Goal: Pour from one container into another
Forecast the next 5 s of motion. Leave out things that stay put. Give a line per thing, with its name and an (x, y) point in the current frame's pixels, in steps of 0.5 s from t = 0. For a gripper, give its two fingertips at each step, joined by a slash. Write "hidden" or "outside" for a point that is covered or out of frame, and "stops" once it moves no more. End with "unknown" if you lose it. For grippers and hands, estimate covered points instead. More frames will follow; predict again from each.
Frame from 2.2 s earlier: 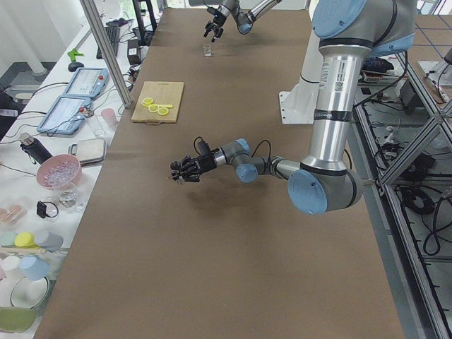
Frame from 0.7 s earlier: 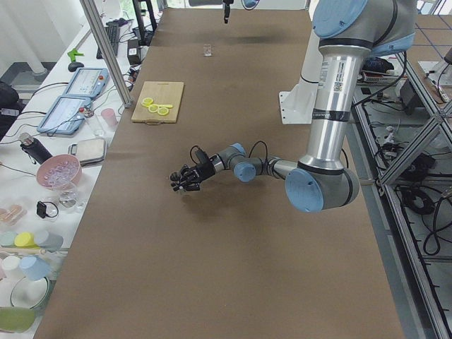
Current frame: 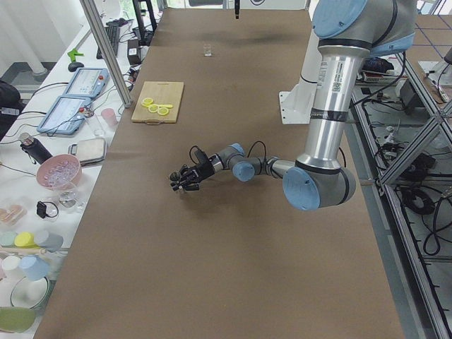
robot's left gripper: (173, 189)/(171, 186) (174, 190)/(171, 185) (177, 193)/(171, 180) (178, 192)/(171, 177) (180, 187)/(172, 172) (182, 178)/(175, 163) (186, 161)/(180, 147) (191, 143)/(188, 131) (198, 129)/(200, 118) (203, 126)/(209, 116) (187, 138)/(200, 128)

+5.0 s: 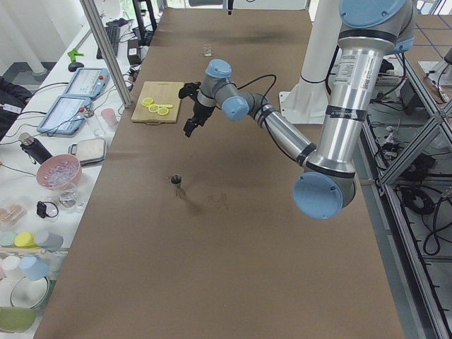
robot's left gripper: (188, 136)/(201, 126) (173, 165)/(189, 153) (184, 205)/(196, 186) (204, 227)/(211, 204) (211, 238)/(217, 214) (218, 254)/(224, 229) (220, 260)/(225, 233) (219, 259)/(224, 232) (221, 262)/(226, 235) (227, 273)/(230, 246) (228, 276)/(230, 248)

